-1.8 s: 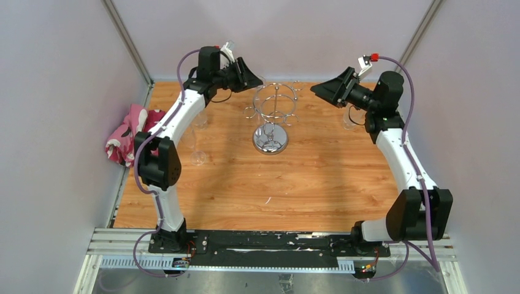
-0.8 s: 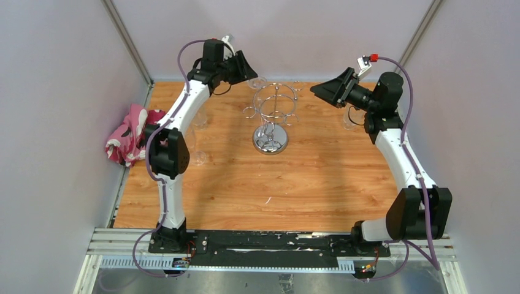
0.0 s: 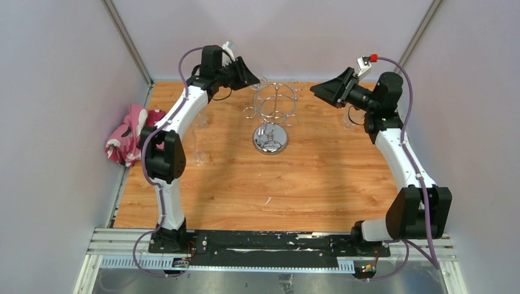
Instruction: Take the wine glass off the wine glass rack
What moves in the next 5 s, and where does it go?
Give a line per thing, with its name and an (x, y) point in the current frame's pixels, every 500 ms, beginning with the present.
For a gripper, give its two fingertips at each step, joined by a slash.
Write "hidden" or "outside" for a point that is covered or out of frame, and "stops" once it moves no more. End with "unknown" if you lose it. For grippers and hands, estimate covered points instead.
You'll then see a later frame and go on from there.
clear wine glass: (260, 98) (262, 97) (265, 96) (265, 96) (265, 96) (264, 96) (263, 96) (260, 86) (258, 62) (262, 64) (273, 96)
robot's left gripper: (254, 83)/(259, 81) (254, 80)/(259, 77) (256, 83)/(260, 81) (256, 82)/(261, 80) (257, 81)/(262, 78) (261, 78)/(262, 78) (262, 78)/(262, 77) (251, 71)/(251, 70) (249, 48)/(248, 47) (238, 52)/(237, 53) (238, 100)/(237, 101)
robot's right gripper: (311, 88)/(315, 93) (312, 87)/(315, 92) (316, 86)/(319, 92) (316, 86)/(318, 92) (316, 86)/(318, 92) (316, 86)/(318, 92) (318, 86)/(319, 92) (318, 85)/(320, 92) (318, 87)/(320, 94) (321, 89)/(326, 91) (331, 102)/(334, 89)

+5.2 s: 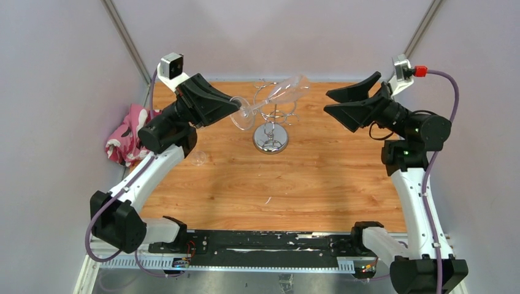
clear wine glass: (275, 97) (273, 100) (273, 99) (277, 90) (284, 80) (290, 75) (296, 72) (301, 80) (305, 85) (307, 90) (308, 93)
robot's left gripper: (239, 102)/(238, 103) (237, 107)/(235, 108) (238, 106)/(237, 108) (249, 83)/(248, 84) (253, 62)/(251, 63) (256, 49)/(254, 49) (258, 53)/(256, 53) (261, 66)/(259, 66) (268, 72)/(266, 72) (275, 78)/(274, 77) (276, 80)/(276, 80)
robot's right gripper: (325, 105)/(327, 91) (312, 93)/(313, 82) (299, 96)/(299, 85) (307, 87)/(309, 79) (317, 91)/(321, 83) (316, 93)/(318, 87) (312, 89)/(313, 85) (315, 95)/(317, 92) (317, 99)/(320, 97) stops

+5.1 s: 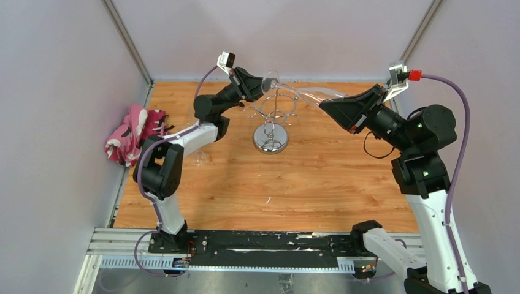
clear wine glass: (309, 93) (313, 99) (323, 105) (333, 113) (332, 118) (330, 133) (325, 139) stops
robot's left gripper: (278, 82)/(277, 82) (276, 78)/(273, 78) (276, 79)/(276, 79) (260, 58)/(260, 58) (204, 103)/(205, 103) (195, 105)/(195, 105) (195, 106)/(198, 106) (195, 106)/(200, 106) (195, 106)/(201, 106) (193, 108)/(206, 108) (185, 108)/(204, 107)
robot's right gripper: (319, 100)/(320, 99) (324, 109)/(326, 108) (331, 115)/(333, 115) (343, 118)/(345, 118) (332, 120)/(334, 119) (325, 133)/(327, 132) (321, 138)/(323, 137) (318, 138)/(325, 135) (317, 126)/(327, 122) (336, 107)/(360, 103) (345, 113)/(372, 111)

